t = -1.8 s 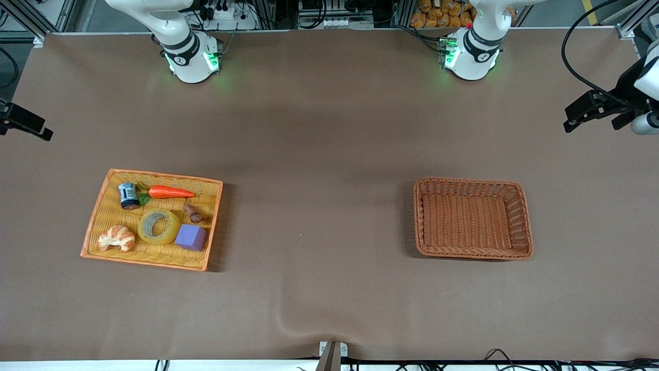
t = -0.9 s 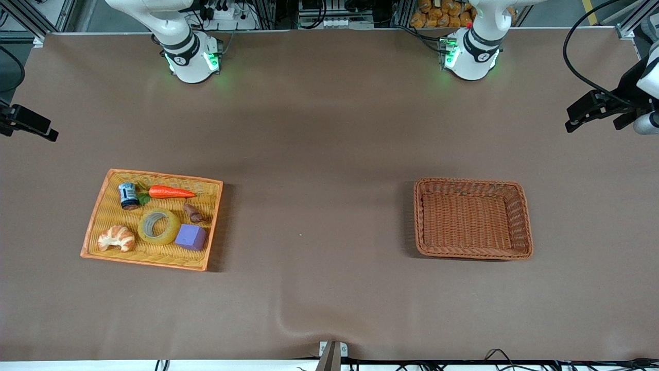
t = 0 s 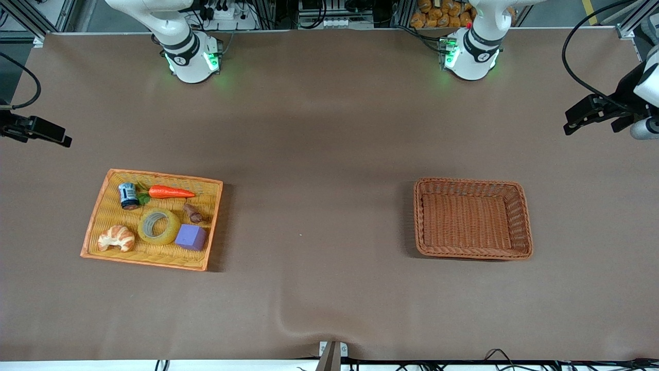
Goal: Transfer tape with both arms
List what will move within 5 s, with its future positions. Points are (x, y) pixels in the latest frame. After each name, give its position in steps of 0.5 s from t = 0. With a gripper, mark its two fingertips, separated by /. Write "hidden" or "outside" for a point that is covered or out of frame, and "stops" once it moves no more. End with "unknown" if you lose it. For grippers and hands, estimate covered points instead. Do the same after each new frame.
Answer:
robot's left gripper: (568, 132)/(611, 129) (568, 133)/(611, 130) (566, 135)/(609, 132) (565, 136)/(607, 133) (564, 138)/(606, 135) (563, 140)/(605, 137) (560, 147)/(601, 144) (554, 164)/(594, 161) (555, 164)/(595, 161) (557, 165)/(598, 162) (561, 165)/(602, 162)
robot's right gripper: (30, 139)/(69, 143) (45, 136)/(85, 137) (55, 139)/(96, 139) (92, 197)/(127, 199) (112, 225)/(142, 229) (124, 222)/(152, 225) (134, 215)/(161, 218) (137, 214)/(164, 217) (145, 214)/(161, 217) (149, 217)/(156, 218) (132, 221)/(140, 222)

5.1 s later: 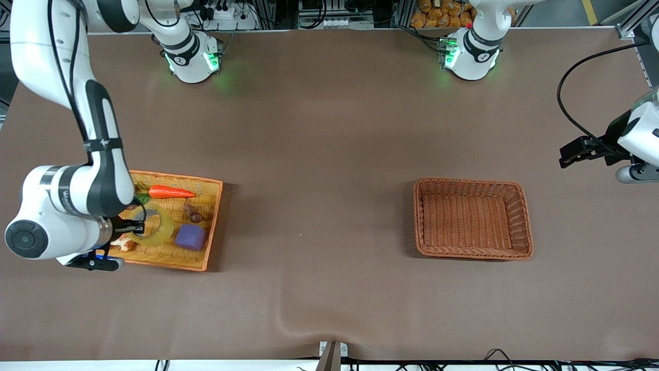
yellow tape roll: (152, 225) (187, 226) (267, 202) (310, 182) (323, 178) (323, 182) (320, 188) stops
robot's left gripper: (563, 165)/(605, 162) (579, 164)/(622, 161) (575, 163)/(617, 162) (562, 162)/(605, 163) (527, 161)/(569, 166) (491, 174)/(530, 181) (428, 181)/(464, 188) (361, 180)/(392, 185) (331, 181)/(359, 184) (328, 188)/(355, 190) (325, 186)/(351, 189)
robot's right gripper: (132, 223)/(140, 224) (162, 225)/(170, 226) (253, 198)/(261, 200) (295, 177)/(302, 179) (309, 171)/(316, 172) (296, 185)/(312, 189) (259, 202)/(286, 212) (201, 219)/(230, 228) (150, 228)/(182, 233) (119, 206)/(151, 206) (108, 156)/(138, 154)

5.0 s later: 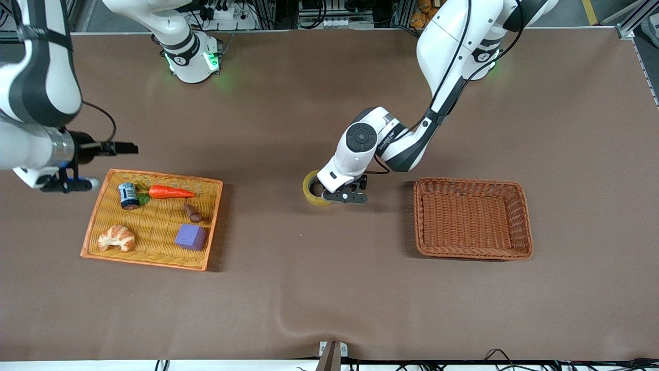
yellow tape roll: (320, 188) (320, 188) (317, 195) (371, 213) (456, 214) (473, 223) stops
robot's left gripper: (325, 186)/(351, 189) (328, 189)/(343, 191) (328, 194)/(334, 195) (386, 212)/(393, 212) (470, 213)/(478, 212) (486, 222)/(493, 221) (480, 226)/(499, 224) (522, 206)/(562, 200) (545, 159)/(589, 151) (548, 133)/(591, 128) (558, 131)/(601, 129)
robot's right gripper: (107, 152)/(137, 151) (76, 140)/(107, 138) (63, 155)/(98, 150) (64, 160)/(101, 156) (64, 154)/(101, 156) (74, 143)/(111, 151) (44, 135)/(82, 143) (28, 133)/(69, 141) (18, 128)/(62, 130) stops

